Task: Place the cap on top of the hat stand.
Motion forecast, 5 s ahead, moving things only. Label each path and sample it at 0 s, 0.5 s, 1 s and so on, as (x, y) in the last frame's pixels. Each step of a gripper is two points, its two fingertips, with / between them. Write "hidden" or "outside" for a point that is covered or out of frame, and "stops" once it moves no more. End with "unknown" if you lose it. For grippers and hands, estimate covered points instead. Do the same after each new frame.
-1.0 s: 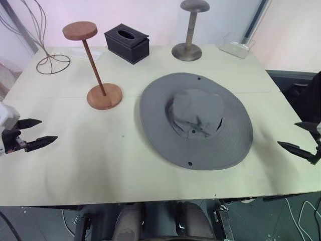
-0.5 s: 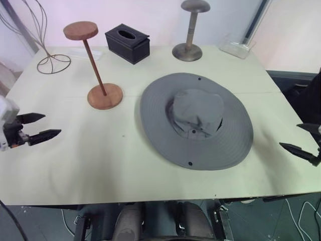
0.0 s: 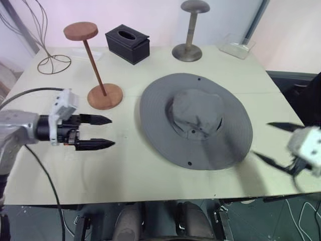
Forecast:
gray wide-brimmed hat: (197, 119) (194, 116) (191, 113) (185, 86) (174, 47) (168, 12) (130, 4) (83, 0) (43, 8) (69, 50) (80, 56)
left gripper: (112, 122)/(115, 143) (121, 118)/(123, 139) (129, 115)/(130, 136) (113, 112)/(118, 131) (86, 107)/(97, 123) (61, 105)/(77, 119) (50, 102)/(66, 113) (15, 106)/(34, 115) (0, 112)/(3, 120) outside outside
right gripper: (266, 124)/(252, 152) (239, 129)/(230, 146) (212, 135)/(208, 140) (204, 101)/(205, 103) (201, 39)/(202, 41) (205, 0)/(206, 0) outside outside (80, 0)/(81, 0) (99, 21)/(100, 23) (120, 58)/(121, 60)

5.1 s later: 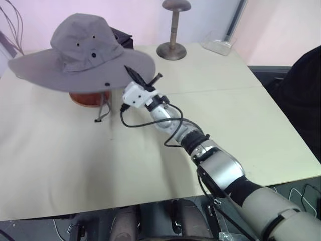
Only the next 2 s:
gray wide-brimmed hat: (82, 57) (67, 78) (66, 73) stops
right gripper: (124, 65)/(125, 68) (104, 84)/(104, 87) (101, 77)/(98, 86) (122, 72)/(114, 94) (145, 73)/(137, 97)

